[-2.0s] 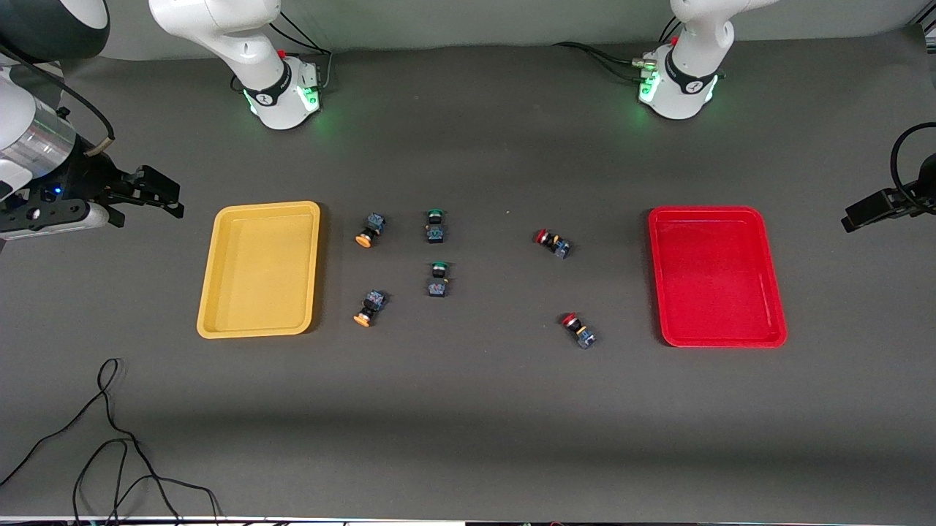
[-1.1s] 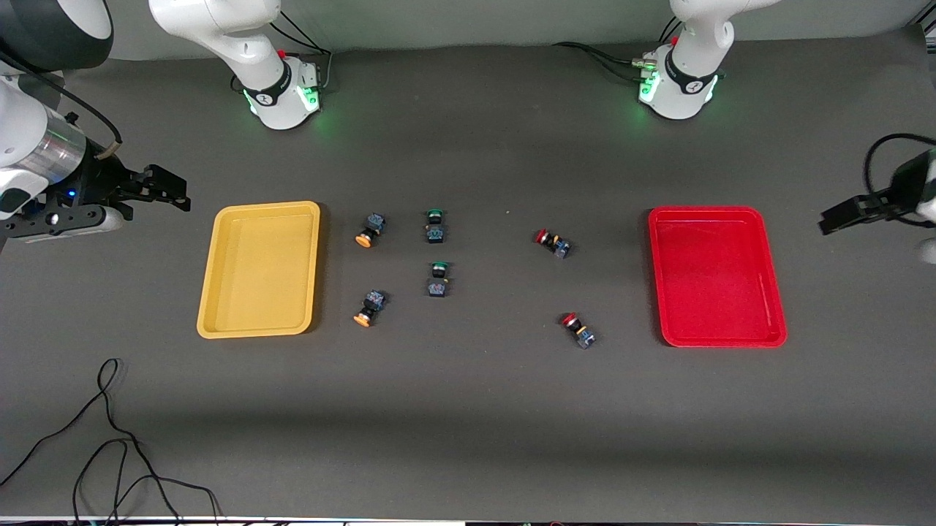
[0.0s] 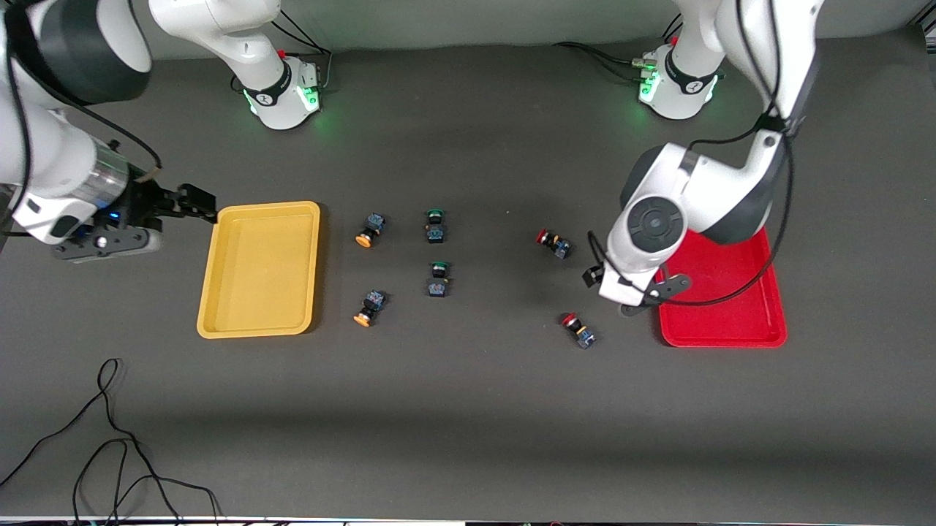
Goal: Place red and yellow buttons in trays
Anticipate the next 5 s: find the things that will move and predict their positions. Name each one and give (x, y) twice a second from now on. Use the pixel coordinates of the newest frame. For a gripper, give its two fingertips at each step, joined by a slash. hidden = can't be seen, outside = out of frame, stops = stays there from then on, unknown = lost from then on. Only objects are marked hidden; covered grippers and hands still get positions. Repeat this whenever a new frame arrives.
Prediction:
yellow push button: (370, 229) (370, 229) (370, 229) (370, 229) (370, 229) (370, 229) (370, 229) (370, 229) (370, 229) (368, 228) (322, 230)
red push button: (553, 243) (553, 243) hidden hidden hidden (693, 262) (685, 252) (683, 246) stops
robot's left gripper: (599, 278)/(638, 258) (561, 275)/(588, 246) (554, 268)/(575, 239) (552, 259)/(565, 242) (577, 256)/(585, 244) (706, 278)/(717, 265) (693, 274)/(703, 264) (691, 262)/(714, 243) (672, 292)/(703, 260) (583, 337)/(603, 302) (572, 356)/(588, 321)
robot's right gripper: (164, 227)/(215, 219) (228, 236)/(274, 232) (304, 226)/(346, 229) (341, 223)/(378, 232) (342, 222)/(375, 232) (347, 225)/(379, 235) (347, 225)/(379, 235) (347, 225)/(379, 235) (353, 228)/(375, 235) (358, 230)/(371, 234) (326, 230)/(339, 234)

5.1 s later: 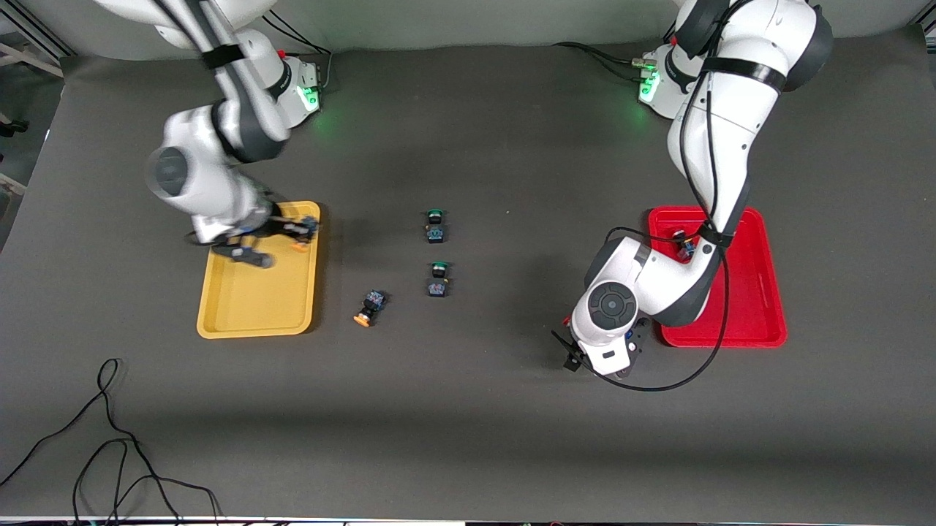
yellow push button: (304, 231) (249, 237) (256, 243) stops
yellow push button: (370, 307) (370, 307) (370, 307) (370, 307) (370, 307) (370, 307) (370, 307) (343, 308) (301, 311) (263, 311) (257, 300)
red push button: (578, 329) (576, 333) (600, 324) (700, 283) (761, 233) (735, 257) (730, 271) stops
robot's left gripper: (574, 357)/(590, 322) (579, 348)/(586, 332) (599, 336)/(607, 324) (717, 292)/(730, 279) (761, 249)/(773, 239) (728, 271)/(737, 262) (733, 280)/(744, 270) (759, 279)/(792, 251) (798, 255)/(844, 228) (834, 244)/(888, 220) (817, 250)/(868, 229)
robot's right gripper: (296, 235)/(310, 239) (239, 240)/(252, 243) (247, 245)/(261, 249) (233, 254)/(265, 263) (269, 279)/(304, 295) (342, 288)/(373, 308) (357, 292)/(387, 310) (368, 299)/(381, 307) (337, 300)/(351, 308) (255, 302)/(270, 308) (259, 291)/(273, 296)

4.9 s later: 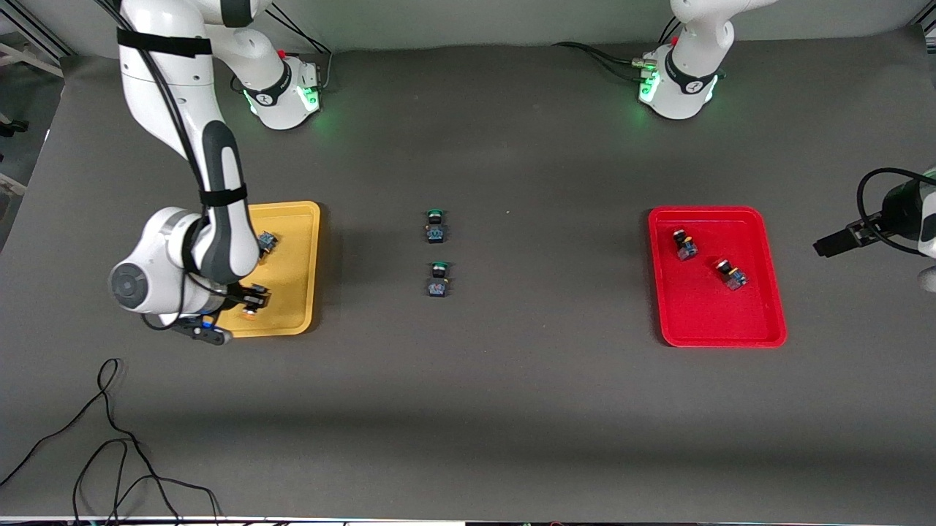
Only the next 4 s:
robot's left gripper: (820, 249)/(872, 228) (791, 254)/(843, 236) (793, 240)/(846, 223) (797, 247)/(850, 230) (807, 247)/(859, 229) (805, 249)/(857, 231) (802, 250)/(854, 232) stops
robot's right gripper: (252, 292)/(267, 297) (265, 289)/(282, 295) (246, 296)/(278, 307) (196, 285)/(233, 292) (136, 263)/(183, 263) (137, 259)/(190, 254) (142, 265)/(194, 257) (130, 249)/(183, 239) (132, 238)/(186, 227)

